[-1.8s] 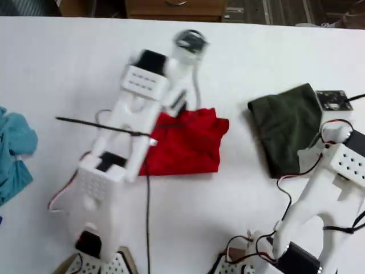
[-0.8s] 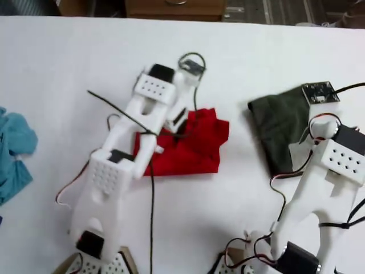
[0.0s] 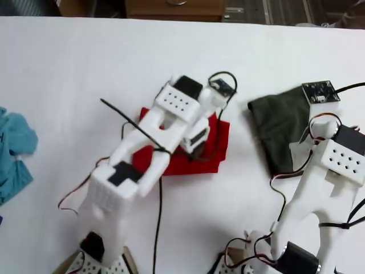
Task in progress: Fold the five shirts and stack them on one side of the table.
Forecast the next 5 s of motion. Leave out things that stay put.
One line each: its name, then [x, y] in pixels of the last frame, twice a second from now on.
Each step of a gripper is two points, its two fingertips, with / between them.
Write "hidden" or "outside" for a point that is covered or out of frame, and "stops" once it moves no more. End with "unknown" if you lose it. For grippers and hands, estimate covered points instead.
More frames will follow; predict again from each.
red shirt: [179, 142] [179, 142] [179, 142] [179, 142] [180, 148] [180, 149] [180, 149] [180, 151] stops
left gripper: [183, 154]/[192, 159] [179, 147]/[190, 152] [170, 140]/[181, 143] [172, 139]/[183, 142] [173, 156]/[181, 158] [173, 158]/[182, 160] [179, 161]/[188, 163] [182, 160]/[192, 163] [143, 132]/[156, 133] [79, 109]/[95, 107] [61, 113]/[77, 110]
right gripper: [303, 159]/[308, 156] [300, 163]/[305, 160] [300, 163]/[305, 160] [300, 163]/[305, 160] [300, 163]/[305, 160] [301, 162]/[306, 159] [301, 162]/[306, 159] [303, 161]/[309, 158] [281, 157]/[286, 154] [230, 147]/[237, 143] [213, 138]/[221, 133]

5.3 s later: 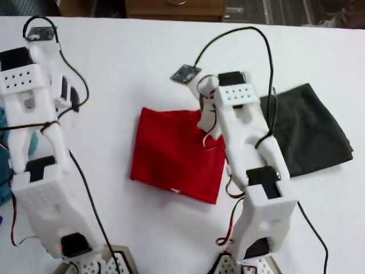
red shirt: [179, 152] [179, 152] [179, 153] [179, 152] [179, 147] [179, 143] stops
left gripper: [61, 113]/[77, 110] [61, 113]/[77, 110] [61, 113]/[77, 110] [61, 113]/[77, 110] [61, 113]/[76, 110] [60, 113]/[76, 110] [58, 112]/[73, 109] [48, 110]/[64, 106] outside outside outside
right gripper: [212, 132]/[223, 127] [214, 132]/[224, 127] [217, 138]/[222, 135] [214, 128]/[219, 126] [212, 120]/[217, 118] [210, 112]/[214, 109] [204, 115]/[215, 109] [179, 125]/[189, 119] [152, 147]/[162, 141] [162, 139]/[172, 132] [171, 131]/[182, 124]

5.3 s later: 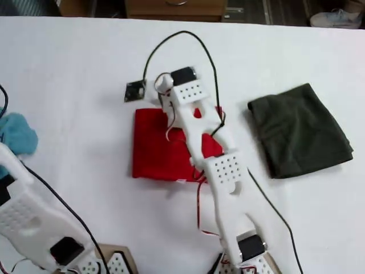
red shirt: [179, 144] [179, 145] [180, 145] [184, 140] [189, 140] [195, 137] [198, 135] [197, 134] [197, 134] [198, 133] [200, 130]
left gripper: outside outside outside outside [36, 115]/[52, 110] [96, 126]/[111, 124] [142, 133]/[157, 134] [146, 132]/[160, 134] [150, 129]/[159, 131] [156, 125]/[162, 128] [159, 127]/[165, 130]
right gripper: [176, 127]/[188, 119] [177, 129]/[185, 124] [179, 128]/[184, 124] [191, 115]/[195, 112] [199, 116]/[204, 114] [207, 116]/[211, 113] [211, 115]/[216, 112] [211, 115]/[216, 112] [211, 115]/[216, 112] [211, 115]/[216, 112] [210, 110]/[215, 107]

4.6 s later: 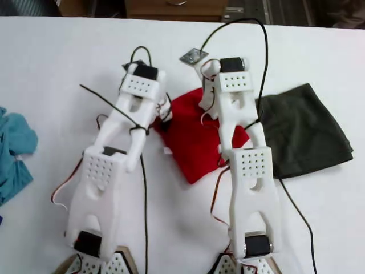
red shirt: [198, 133] [200, 130] [202, 126] [209, 128] [230, 125] [270, 118] [294, 119] [298, 123] [298, 126] [301, 129] [303, 129]
left gripper: [157, 124]/[163, 128] [160, 127]/[165, 130] [163, 130]/[167, 132] [169, 119]/[174, 120] [186, 119]/[190, 120] [214, 116]/[219, 118] [247, 123]/[252, 124] [253, 123]/[257, 124] [241, 118]/[252, 120] [207, 102]/[224, 105] [160, 89]/[176, 90]
right gripper: [211, 115]/[216, 112] [210, 109]/[215, 106] [209, 102]/[214, 99] [214, 105]/[218, 102] [236, 107]/[240, 104] [282, 103]/[287, 101] [305, 104]/[309, 102] [316, 110]/[321, 107] [315, 116]/[321, 114] [317, 122]/[325, 120] [311, 113]/[320, 111]

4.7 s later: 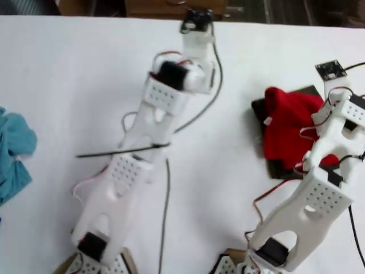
left gripper: [193, 96]/[209, 99] [138, 84]/[154, 84] [101, 81]/[116, 79] [91, 82]/[106, 79] stops
right gripper: [321, 124]/[329, 122] [305, 105]/[314, 103] [283, 111]/[291, 109] [282, 114]/[290, 112] [299, 116]/[307, 114] [317, 125]/[326, 123] [335, 134]/[344, 133] [342, 127]/[349, 125] [350, 120]/[355, 118] [351, 127]/[355, 125] [357, 124]/[362, 122]

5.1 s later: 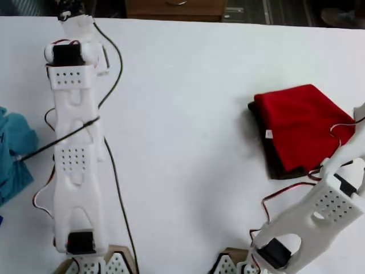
left gripper: [91, 82]/[106, 79] [91, 82]/[106, 79] [91, 82]/[106, 79] [91, 82]/[106, 79] outside outside outside outside outside outside [131, 142]/[137, 144]
right gripper: [359, 123]/[364, 121] [347, 125]/[354, 124] [336, 120]/[344, 119] [307, 116]/[315, 114] [280, 122]/[288, 120] [252, 138]/[260, 135] [242, 161]/[250, 157] [240, 170]/[248, 166] [254, 168]/[262, 164] [272, 163]/[280, 160] [290, 158]/[298, 155]

